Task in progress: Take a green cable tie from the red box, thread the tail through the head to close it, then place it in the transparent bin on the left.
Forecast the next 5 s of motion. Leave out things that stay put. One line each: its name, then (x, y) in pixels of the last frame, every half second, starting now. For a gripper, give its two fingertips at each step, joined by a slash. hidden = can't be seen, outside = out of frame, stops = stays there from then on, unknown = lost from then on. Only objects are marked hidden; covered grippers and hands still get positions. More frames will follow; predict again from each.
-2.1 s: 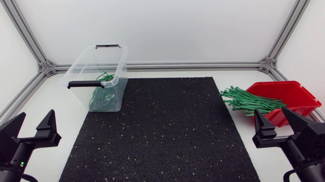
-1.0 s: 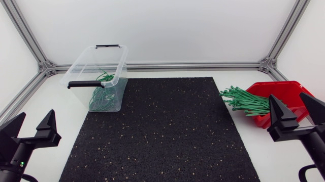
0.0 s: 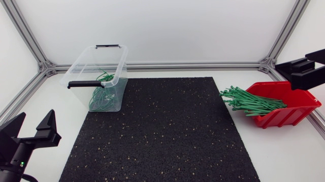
green cable tie: (269, 112) (269, 112) (269, 112) (269, 112) (269, 112) (269, 112) (267, 113) (268, 112) (270, 109) (275, 100) (285, 74)
robot's right gripper: (271, 68)/(305, 56) (263, 91)/(283, 75) (264, 114)/(272, 95) (262, 129)/(261, 109) (258, 130)/(254, 115) (251, 126)/(248, 116) (249, 125)/(247, 118) (250, 119)/(249, 115) (253, 123)/(253, 122) (256, 97)/(256, 97) (269, 63)/(269, 63)

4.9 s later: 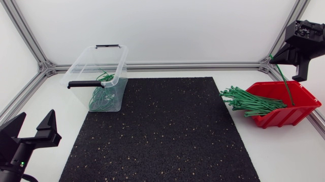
green cable tie: (283, 78) (290, 61) (287, 47) (251, 54) (191, 76) (149, 82) (138, 100) (155, 123) (161, 129) (160, 133) (159, 135)
robot's right gripper: (269, 64)/(269, 64) (282, 35)/(282, 35) (287, 11)/(287, 11) (237, 17)/(237, 17) (178, 40)/(178, 40) (154, 47)/(154, 47) (152, 73)/(152, 73) (176, 101)/(177, 102) (186, 115)/(191, 117) (182, 110)/(192, 111) (159, 120)/(167, 114)

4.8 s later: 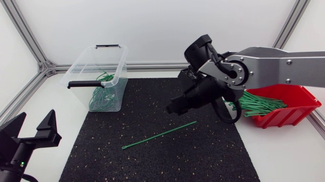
green cable tie: (159, 135) (159, 135) (159, 135) (159, 135) (159, 135) (159, 135) (161, 136) (164, 130) (168, 113) (167, 95) (163, 77)
robot's left gripper: (26, 113)/(57, 110) (26, 113)/(57, 110) (26, 113)/(57, 110) (26, 113)/(57, 110) (26, 113)/(57, 110) (26, 113)/(57, 110) (26, 113)/(57, 110) (31, 111)/(61, 109) (33, 104)/(61, 101) (56, 80)/(76, 71) (85, 55)/(100, 39)
robot's right gripper: (172, 112)/(181, 108) (147, 132)/(153, 120) (143, 144)/(145, 127) (137, 151)/(136, 134) (133, 153)/(132, 140) (132, 149)/(131, 141) (132, 147)/(132, 146) (133, 134)/(133, 133) (141, 103)/(141, 102) (143, 75)/(143, 75) (139, 46)/(139, 46)

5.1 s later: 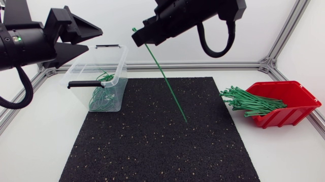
green cable tie: (162, 73) (157, 78) (152, 82) (153, 84) (160, 89) (157, 95) (155, 98) (154, 98) (153, 97) (154, 97) (155, 100)
robot's left gripper: (89, 49)/(104, 32) (111, 49)/(123, 32) (118, 44)/(127, 30) (126, 52)/(135, 39) (130, 56)/(139, 41) (134, 59)/(142, 46) (135, 59)/(141, 50) (135, 56)/(138, 50) (135, 56)/(137, 53) (135, 56)/(135, 55) (135, 55)/(135, 55)
robot's right gripper: (140, 41)/(141, 41) (136, 47)/(137, 46) (129, 48)/(130, 48) (133, 44)/(134, 43) (140, 53)/(140, 53) (137, 59)/(137, 59) (133, 63)/(133, 63) (133, 61)/(133, 61) (132, 60)/(133, 60) (132, 60)/(132, 60) (129, 72)/(139, 67)

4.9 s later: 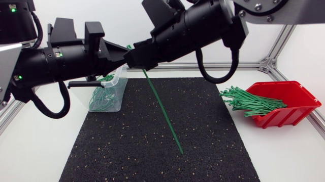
green cable tie: (157, 98) (143, 108) (139, 104) (135, 102) (131, 108) (132, 112) (131, 114) (128, 118) (125, 121) (125, 123) (125, 124)
robot's left gripper: (137, 56)/(137, 56) (128, 62)/(128, 62) (132, 64)/(132, 64) (130, 64)/(130, 64) (136, 69)/(136, 69) (141, 70)/(141, 70) (142, 76)/(142, 76) (141, 79)/(141, 79) (139, 82)/(139, 82) (139, 84)/(139, 84) (140, 85)/(140, 85)
robot's right gripper: (129, 66)/(135, 63) (150, 82)/(164, 72) (172, 91)/(182, 76) (175, 109)/(177, 89) (164, 117)/(161, 94) (148, 126)/(142, 105) (137, 138)/(128, 119) (130, 153)/(118, 139) (123, 156)/(114, 147) (118, 161)/(110, 155) (115, 164)/(107, 160)

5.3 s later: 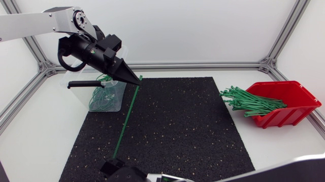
green cable tie: (125, 125) (124, 126) (124, 126) (125, 128) (122, 125) (119, 120) (130, 117) (145, 114) (158, 105) (159, 102) (151, 95)
robot's left gripper: (140, 85)/(140, 85) (140, 86)/(140, 86) (140, 87)/(140, 87) (141, 88)/(141, 88) (139, 88)/(139, 88) (134, 77)/(134, 77) (139, 78)/(139, 78) (155, 76)/(155, 76) (163, 67)/(163, 67) (157, 77)/(157, 77) (148, 75)/(148, 75)
robot's right gripper: (115, 164)/(108, 160) (115, 159)/(109, 156) (112, 158)/(109, 156) (111, 157)/(109, 157) (105, 153)/(105, 153) (91, 139)/(91, 139) (101, 141)/(101, 141) (127, 132)/(127, 132) (147, 127)/(147, 127) (151, 116)/(151, 116) (138, 100)/(138, 100)

